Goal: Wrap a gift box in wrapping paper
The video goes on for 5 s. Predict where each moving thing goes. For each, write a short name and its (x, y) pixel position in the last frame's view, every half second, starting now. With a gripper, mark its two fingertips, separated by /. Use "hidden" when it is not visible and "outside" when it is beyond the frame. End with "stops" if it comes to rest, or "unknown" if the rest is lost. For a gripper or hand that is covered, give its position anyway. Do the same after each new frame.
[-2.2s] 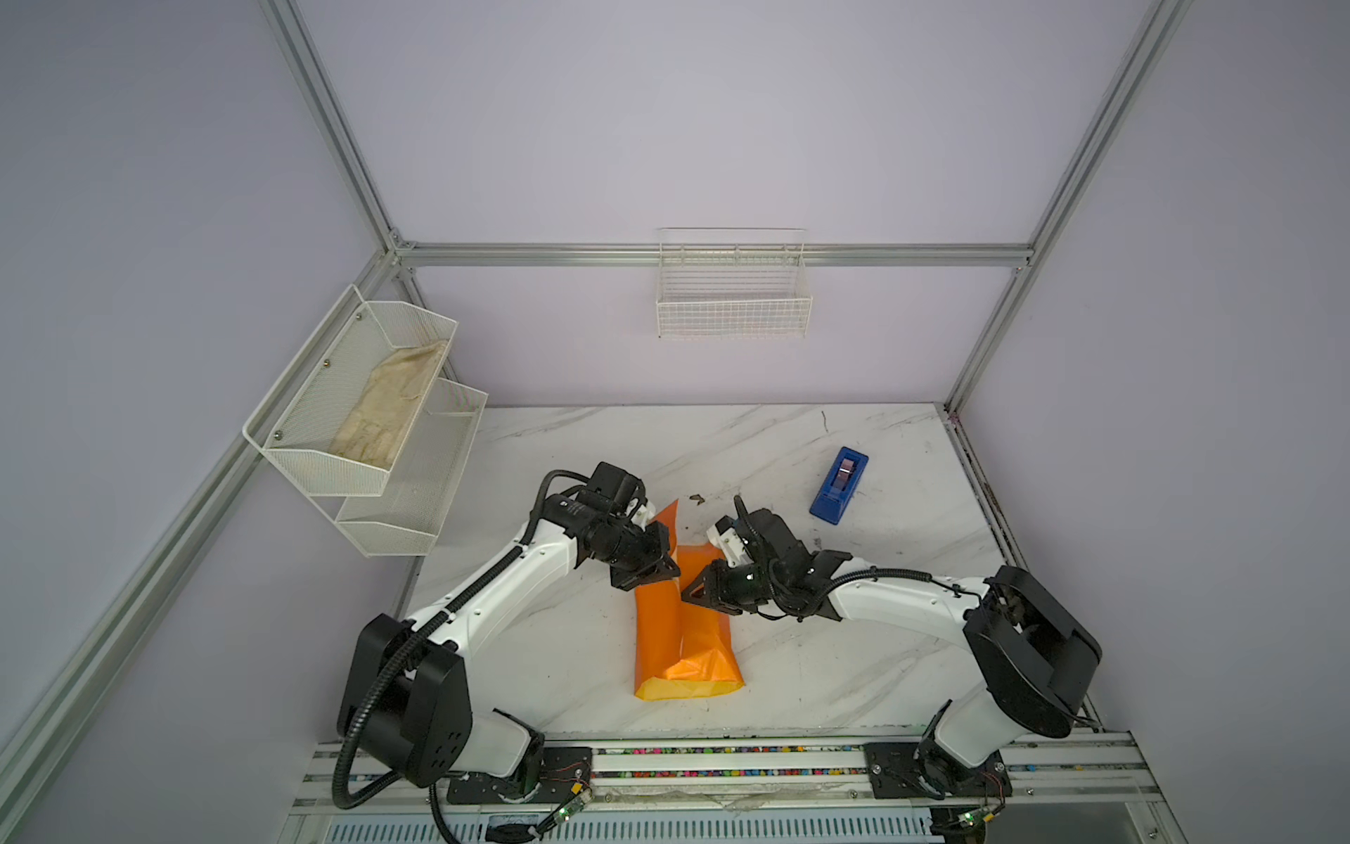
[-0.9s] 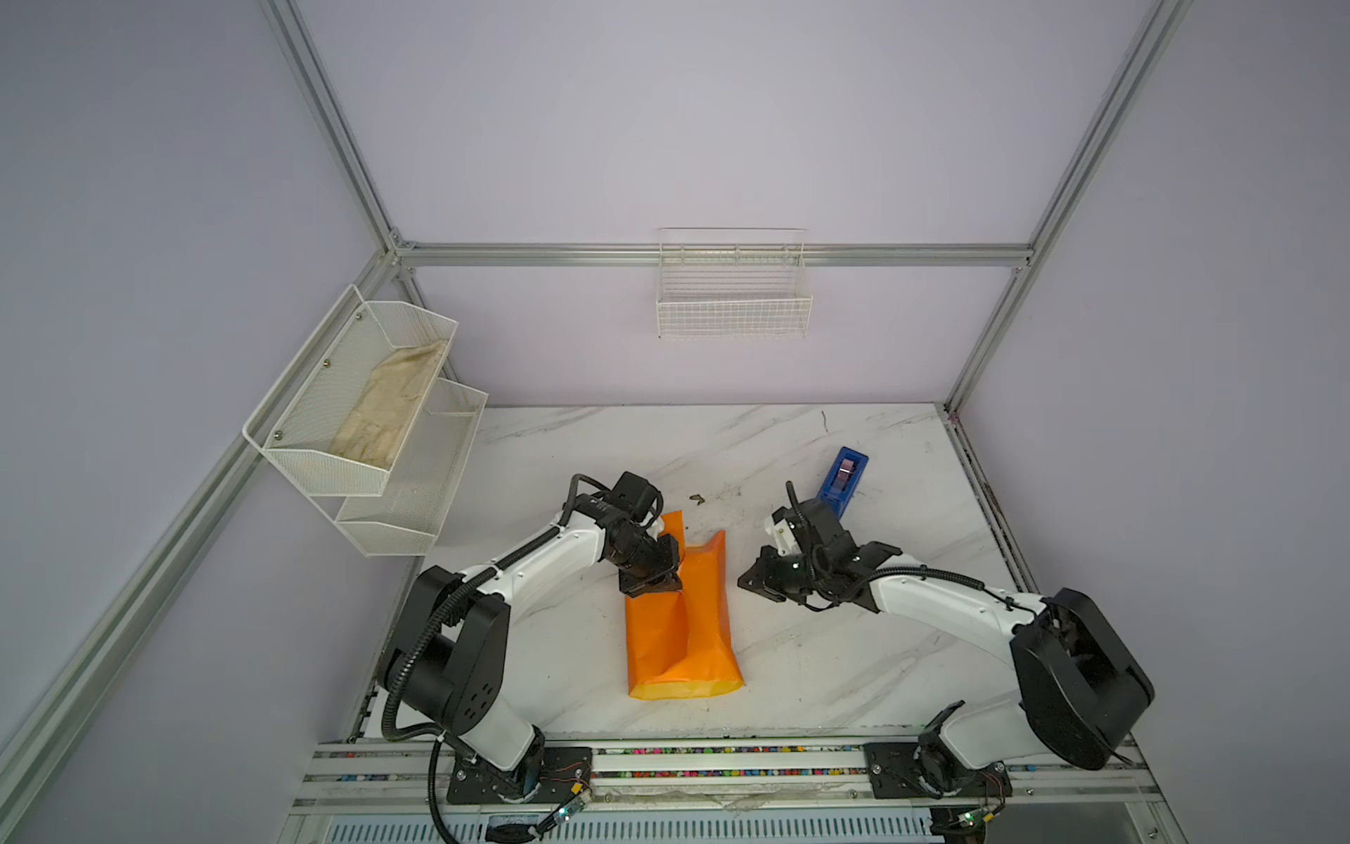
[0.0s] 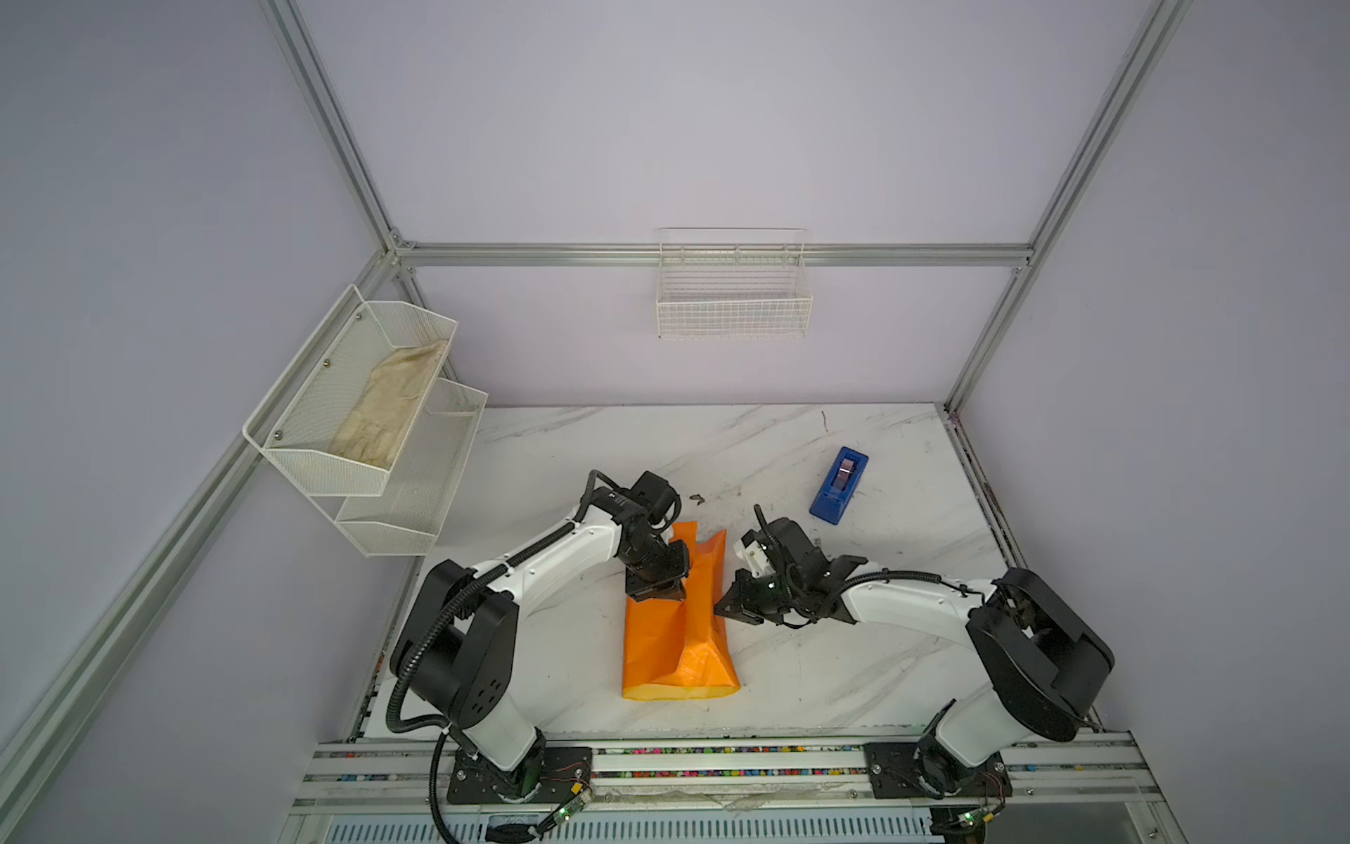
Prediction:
robot's left gripper: (685, 596)/(685, 596) (686, 592)/(686, 592) (688, 590)/(688, 590) (689, 588)/(690, 588) (692, 574)/(692, 574) (704, 587)/(704, 587) (697, 594)/(701, 592) (697, 593)/(719, 582) (694, 592)/(716, 580) (694, 592)/(714, 581) (679, 591)/(700, 580)
robot's right gripper: (715, 611)/(716, 611) (714, 611)/(715, 611) (711, 607)/(712, 607) (711, 609)/(712, 610) (710, 610)/(711, 611) (708, 608)/(709, 609) (710, 607)/(710, 608) (725, 577)/(732, 581) (705, 584)/(718, 593) (701, 593)/(709, 599) (702, 594)/(705, 597)

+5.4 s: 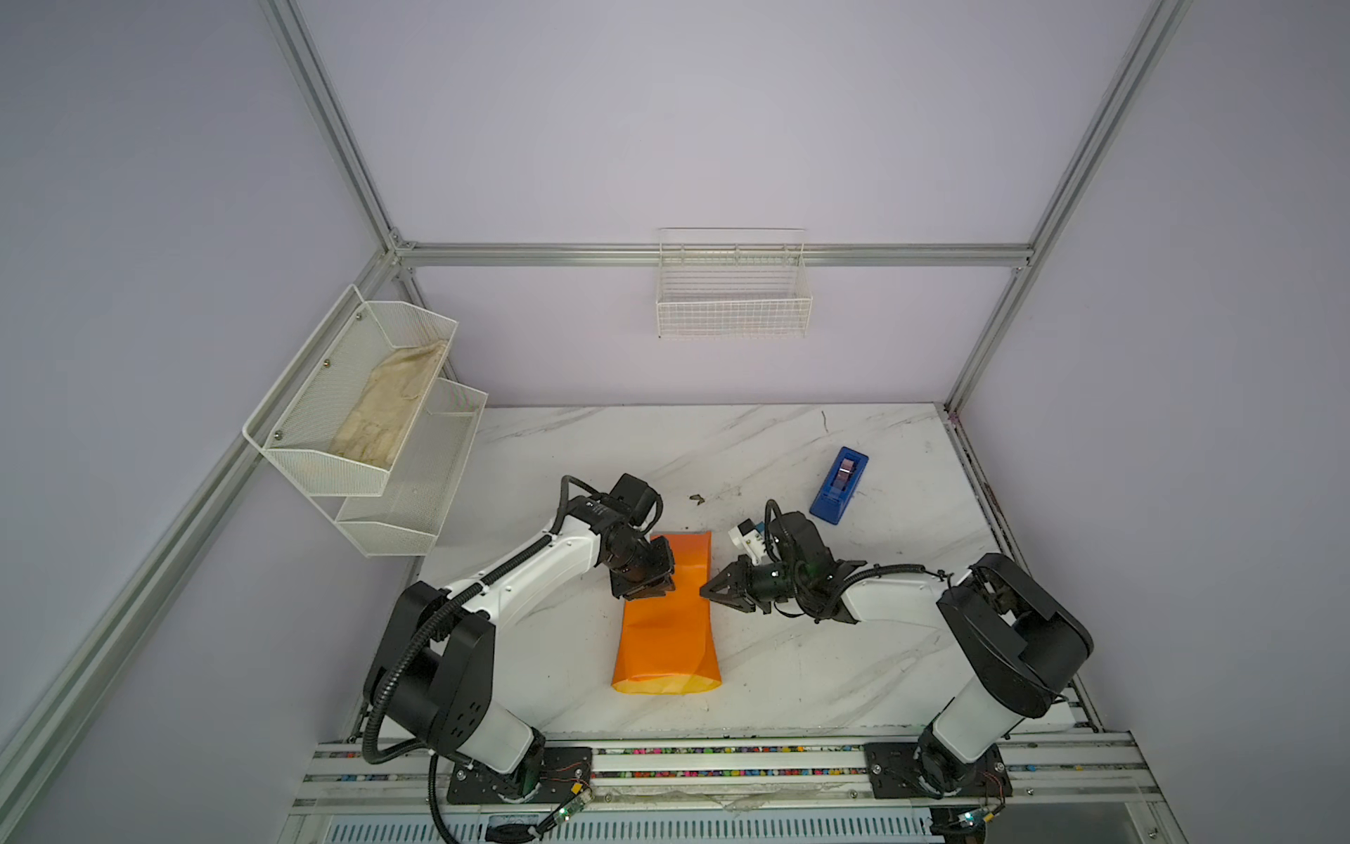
robot's right gripper: (702, 593)/(705, 596) (727, 581)/(734, 585) (704, 639)/(705, 639) (686, 650)/(687, 650) (678, 584)/(678, 584) (673, 656)/(673, 656) (794, 497)/(801, 509) (840, 475)/(845, 484) (836, 481)/(839, 490) (834, 486)/(834, 487) (831, 478)/(831, 478)

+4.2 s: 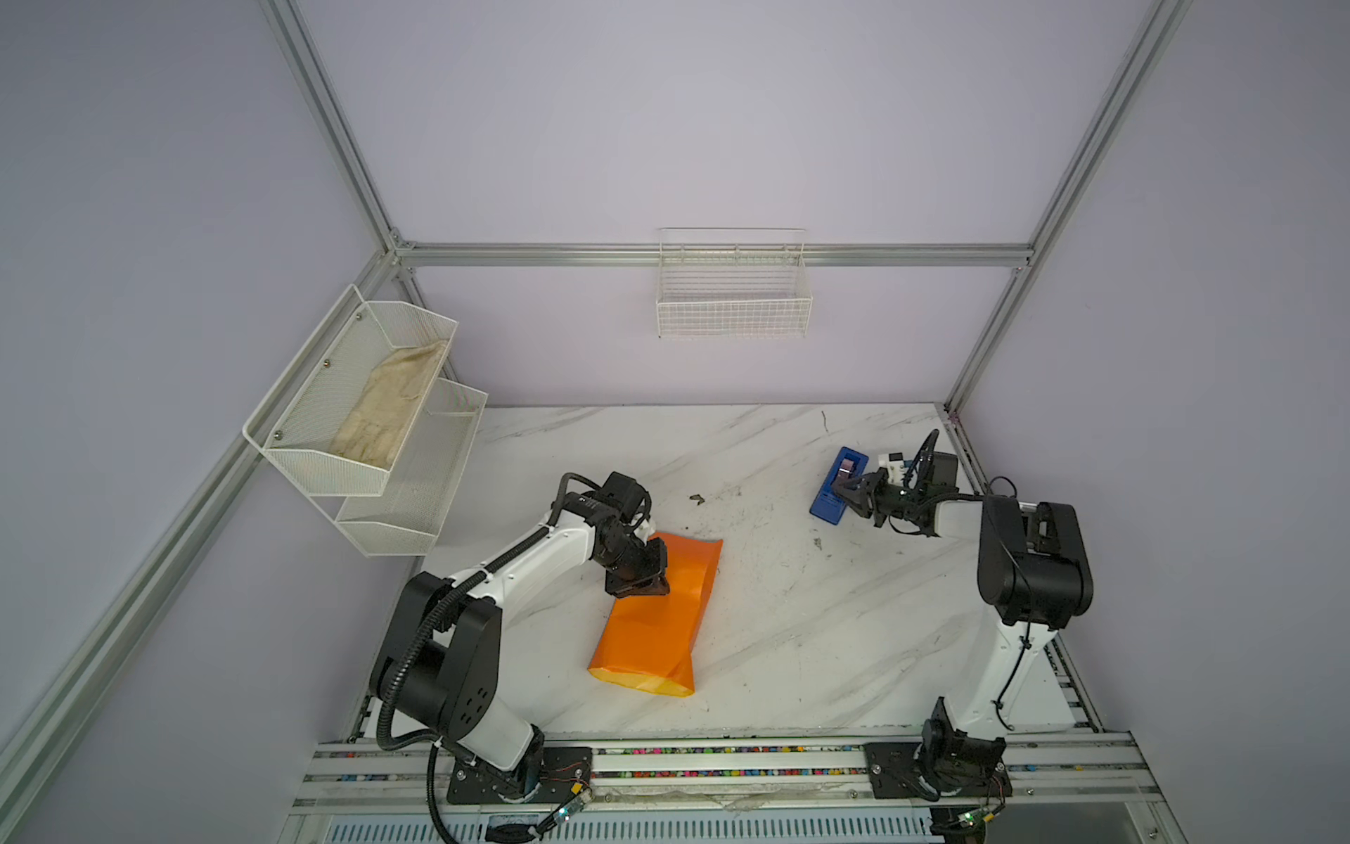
piece of clear tape: hidden (835, 485) (827, 498) (820, 531) (757, 544) (699, 592) (686, 613) stops
robot's right gripper: (834, 484)/(835, 490) (836, 478)/(836, 479) (818, 500)/(818, 501) (824, 532)/(825, 532) (783, 517)/(783, 518) (697, 601)/(697, 601) (684, 615)/(684, 615) (688, 625)/(689, 625) stops

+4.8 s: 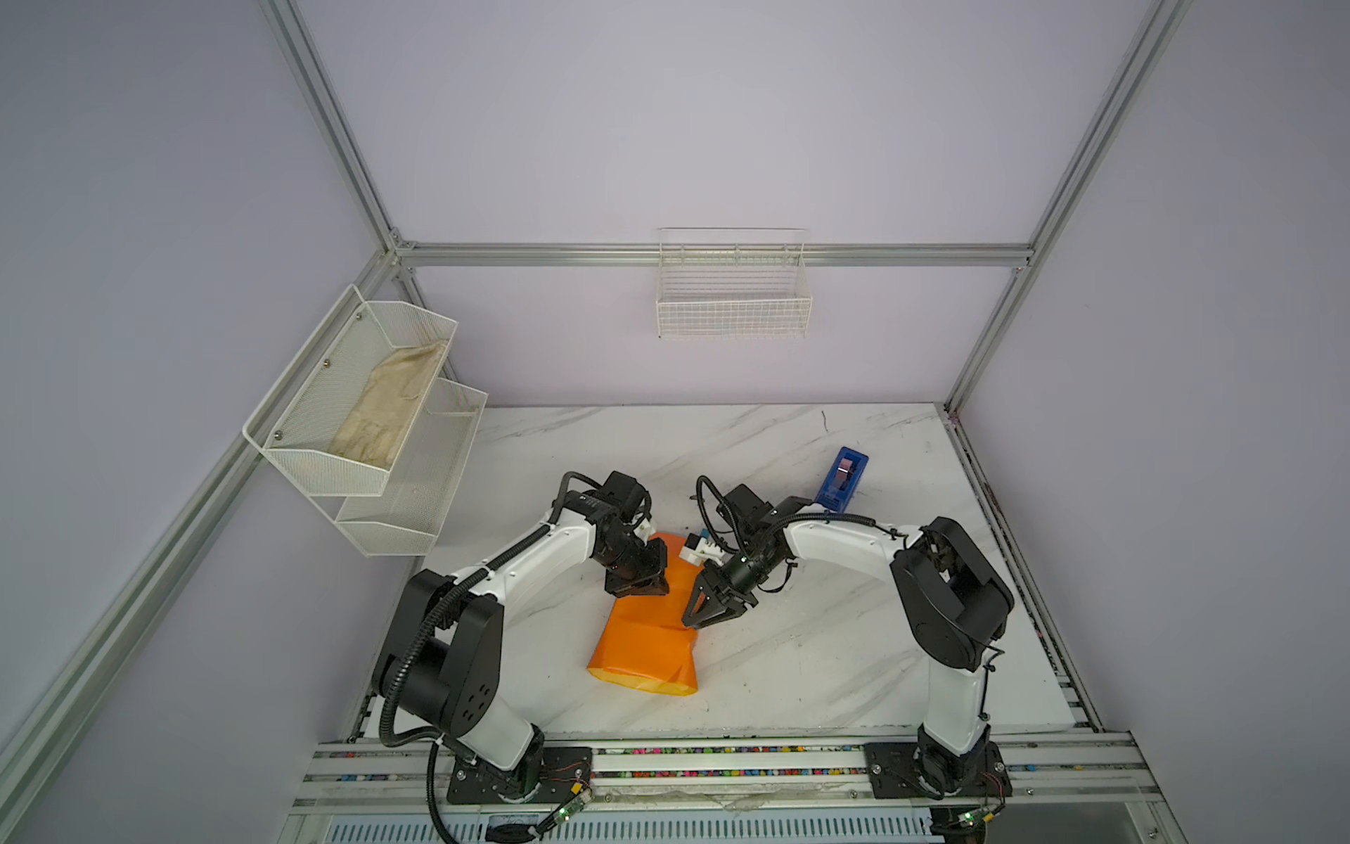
robot's right gripper: (684, 622)/(694, 625) (687, 621)/(691, 623) (688, 622)/(689, 623) (688, 622)/(689, 622) (688, 622)/(689, 622) (688, 622)/(688, 622) (685, 616)/(693, 619) (716, 615)/(723, 617) (678, 603)/(679, 603) (696, 620)/(696, 621) (702, 621)/(702, 622)

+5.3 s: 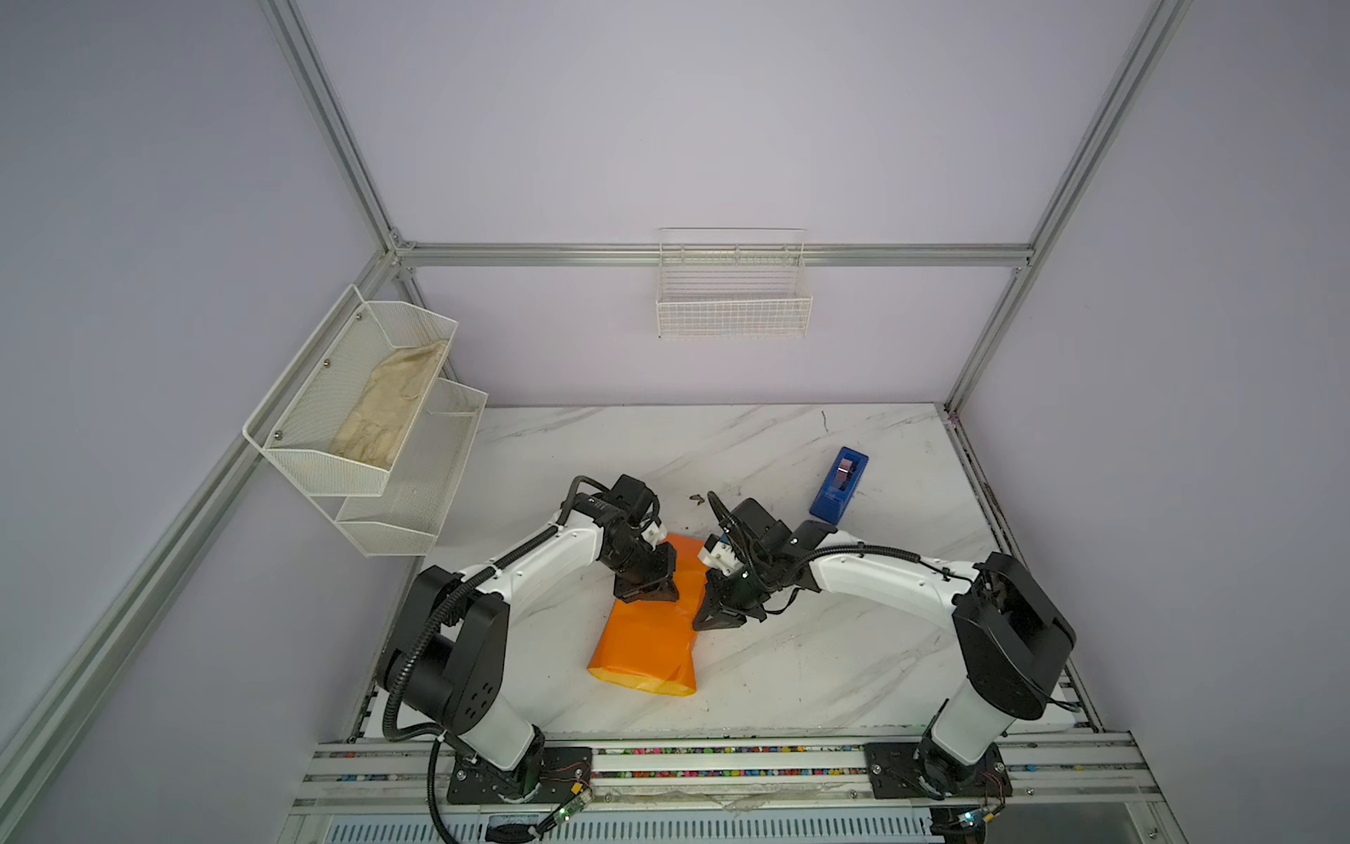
gift box in orange wrapping paper: (656, 614) (656, 614) (656, 614) (656, 614) (656, 614) (656, 614) (656, 614) (656, 614) (657, 612) (665, 600) (678, 572)
piece of clear tape: (681, 618) (681, 618) (681, 618) (681, 618) (681, 618) (681, 618) (681, 618) (681, 618) (683, 615) (689, 597) (703, 568)
robot's left gripper: (675, 600)/(676, 599) (675, 600)/(676, 599) (675, 600)/(676, 599) (675, 600)/(676, 599) (674, 600)/(675, 599) (674, 600)/(675, 600) (674, 599)/(676, 598) (655, 547)/(681, 540) (608, 590)/(646, 577) (625, 593)/(656, 579) (646, 561)/(675, 548)
robot's right gripper: (695, 627)/(695, 627) (696, 633)/(697, 633) (694, 642)/(694, 643) (696, 630)/(697, 630) (697, 635)/(698, 635) (681, 617)/(693, 623) (686, 619)/(696, 624) (692, 583)/(710, 593) (686, 599)/(712, 612) (682, 578)/(698, 587) (701, 522)/(717, 531)

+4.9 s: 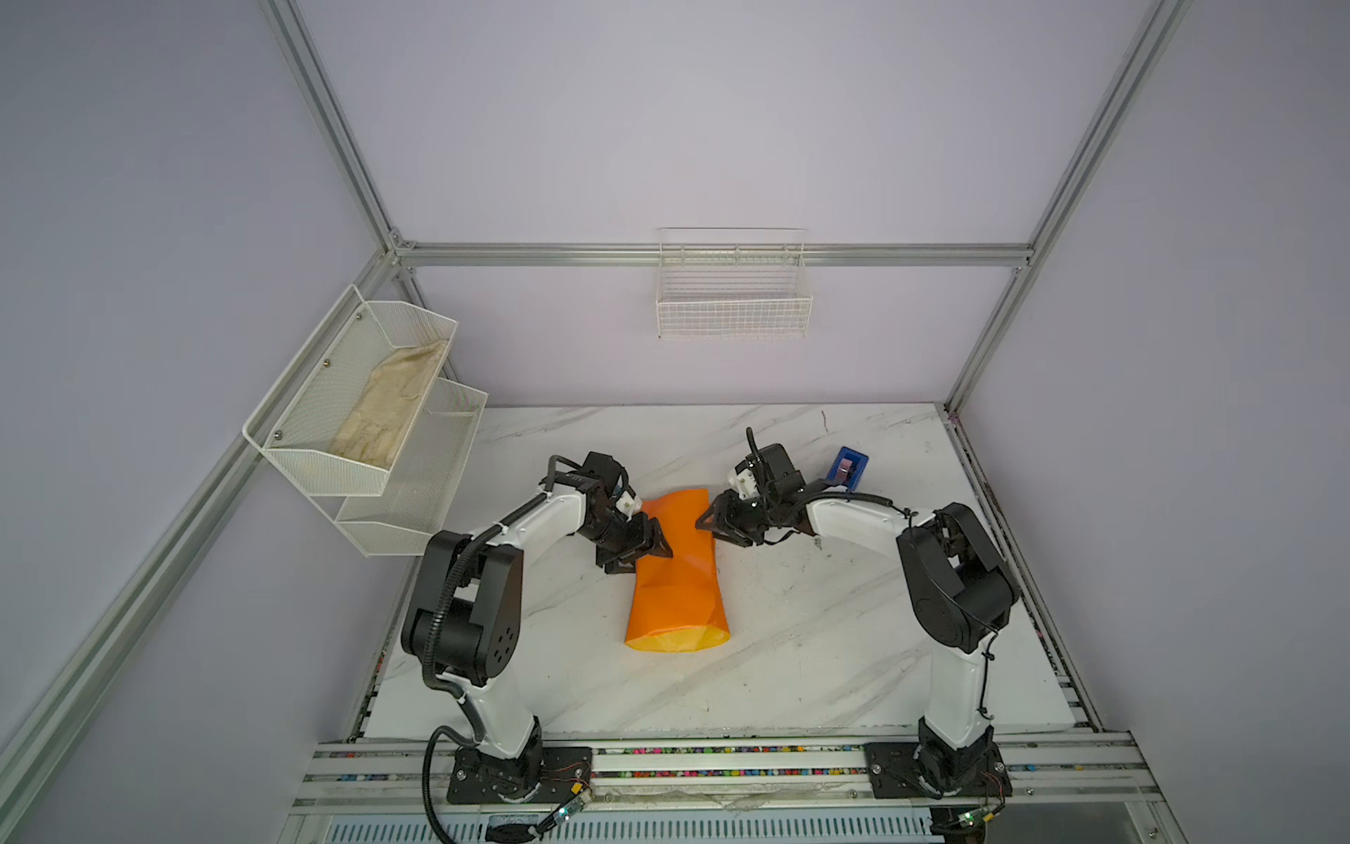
gift box in orange wrapping paper: (677, 572) (680, 572) (681, 572) (681, 572) (681, 572) (681, 572) (683, 568) (683, 559) (683, 544) stops
piece of clear tape: (702, 568) (707, 571) (709, 572) (709, 572) (709, 572) (709, 572) (709, 565) (709, 555) (709, 538) stops
robot's left gripper: (643, 568)/(671, 554) (636, 549)/(669, 536) (625, 541)/(659, 530) (615, 556)/(650, 547) (613, 571)/(652, 563) (617, 602)/(656, 595) (622, 596)/(654, 590) (640, 594)/(658, 590) (644, 587)/(662, 583) (643, 571)/(664, 567) (645, 574)/(657, 571)
robot's right gripper: (696, 525)/(711, 535) (714, 513)/(735, 522) (718, 502)/(739, 508) (732, 522)/(755, 523) (701, 564)/(733, 562) (703, 601)/(735, 600) (710, 590)/(735, 593) (709, 577)/(728, 579) (712, 559)/(732, 560) (711, 564)/(727, 565) (711, 568)/(718, 568)

